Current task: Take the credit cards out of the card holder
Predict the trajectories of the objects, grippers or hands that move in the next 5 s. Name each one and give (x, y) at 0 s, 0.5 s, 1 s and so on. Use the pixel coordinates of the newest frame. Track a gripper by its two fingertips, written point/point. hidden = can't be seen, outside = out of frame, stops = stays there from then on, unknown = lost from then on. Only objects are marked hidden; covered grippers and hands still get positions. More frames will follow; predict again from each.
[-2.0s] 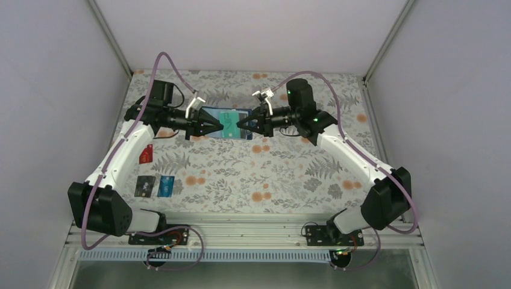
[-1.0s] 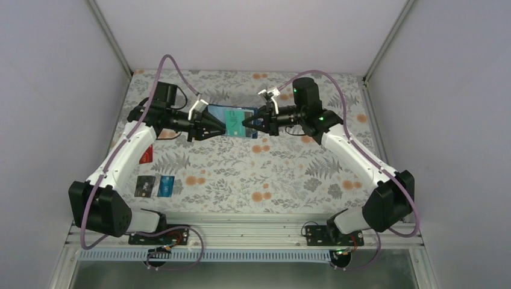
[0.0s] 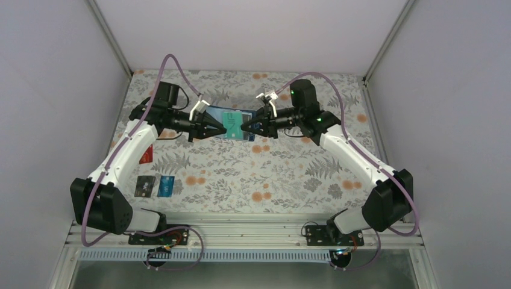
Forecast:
blue card holder: (230, 124) (231, 124) (233, 124) (234, 124) (237, 125) (238, 124) (239, 120) (243, 118) (244, 119) (247, 122) (248, 123)
green credit card: (232, 125) (233, 126) (236, 126) (237, 126) (239, 126) (238, 126) (228, 121) (207, 117) (180, 112) (172, 141) (170, 153)
black credit card: (242, 126) (243, 127) (245, 128) (246, 128) (248, 128) (248, 127) (250, 123) (254, 121) (255, 121) (256, 124) (256, 125)
robot's left gripper: (226, 130)/(226, 130) (225, 130)/(225, 130) (225, 128)/(225, 131) (229, 129)/(229, 129) (235, 128)/(235, 131) (234, 131)/(234, 131) (227, 129)/(227, 129) (214, 122)/(214, 122) (177, 116)/(177, 116) (169, 148)/(169, 148) (167, 159)/(167, 159)
robot's right gripper: (242, 127)/(242, 124) (243, 126)/(243, 125) (246, 126)/(246, 125) (246, 127)/(246, 126) (247, 128)/(247, 127) (246, 129)/(247, 126) (247, 127)/(247, 127) (255, 123)/(255, 123) (255, 124)/(256, 123) (258, 127)/(258, 126) (258, 128)/(259, 127)

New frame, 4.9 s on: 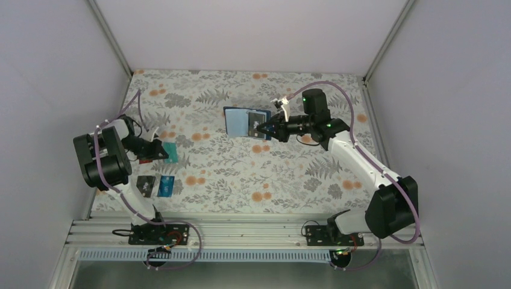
blue card holder: (248, 123) (248, 125) (246, 124) (244, 124) (234, 122) (230, 123) (233, 117) (235, 113) (233, 116) stops
black credit card: (256, 125) (256, 126) (255, 126) (254, 125) (244, 123) (239, 124) (241, 119) (243, 115) (240, 118) stops
robot's left gripper: (167, 158)/(167, 158) (166, 162)/(166, 162) (157, 157)/(164, 157) (176, 97)/(192, 109) (214, 112)/(221, 127) (223, 124)/(223, 125) (189, 93)/(200, 101) (229, 109)/(231, 115) (233, 116)/(234, 121) (227, 117)/(227, 120) (228, 124)/(228, 126)
robot's right gripper: (258, 128)/(259, 127) (258, 129)/(259, 128) (258, 130)/(259, 129) (255, 129)/(256, 128) (244, 126)/(244, 125) (240, 128)/(240, 127) (242, 120)/(243, 120) (243, 118)/(243, 118) (239, 121)/(240, 120) (240, 123)/(240, 122) (239, 125)/(239, 124)

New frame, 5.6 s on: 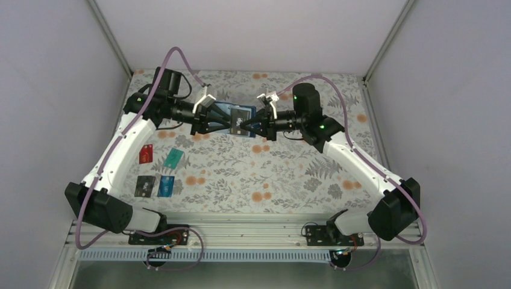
black credit card: (240, 121) (241, 123) (241, 125) (241, 126) (237, 126) (236, 127) (234, 126) (236, 127) (236, 127) (231, 125) (223, 120)
robot's left gripper: (230, 119)/(230, 125) (233, 120)/(233, 124) (237, 123)/(236, 127) (234, 127)/(234, 127) (231, 127)/(231, 127) (229, 126)/(228, 127) (224, 124)/(224, 124) (228, 126)/(228, 127) (230, 125)/(230, 126) (223, 124)/(223, 124) (214, 120)/(214, 120)
robot's right gripper: (241, 125)/(241, 124) (242, 126)/(243, 125) (243, 127)/(243, 126) (242, 130)/(243, 124) (246, 127)/(246, 126) (247, 127)/(247, 126) (248, 127)/(248, 126) (247, 128)/(247, 127) (248, 129)/(248, 128) (251, 127)/(251, 126) (257, 124)/(257, 123)

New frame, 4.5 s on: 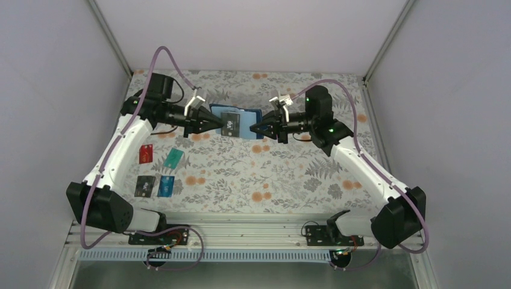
blue card holder: (236, 121) (240, 119) (248, 115) (250, 115) (250, 118) (250, 122) (249, 125) (259, 138) (263, 145) stops
black credit card: (231, 125) (223, 120) (217, 121) (209, 138) (202, 158) (204, 168) (210, 173) stops
robot's left gripper: (223, 124)/(223, 124) (214, 120)/(214, 120) (209, 121)/(209, 121) (204, 139)/(204, 139) (197, 160)/(197, 160) (192, 165)/(195, 166) (182, 141)/(192, 144) (188, 137)/(198, 144) (139, 102)/(165, 105) (149, 136)/(173, 137) (147, 129)/(173, 131)
robot's right gripper: (251, 127)/(251, 126) (257, 124)/(257, 123) (263, 120)/(263, 119) (264, 120)/(265, 120) (263, 122)/(264, 122) (263, 124)/(263, 123) (259, 126)/(260, 126) (268, 140)/(273, 142) (319, 94)/(343, 98) (325, 133)/(348, 138) (319, 125)/(342, 127)

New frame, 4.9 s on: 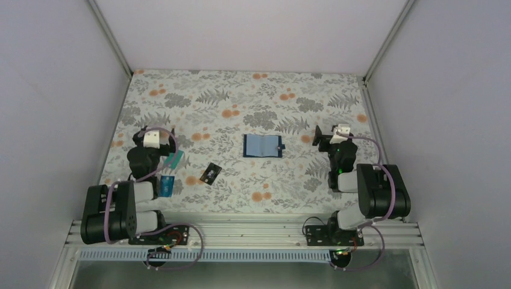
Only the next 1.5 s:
robot's left gripper: (147, 127)/(173, 130) (144, 124)/(170, 126) (162, 125)/(186, 130) (157, 122)/(181, 125)

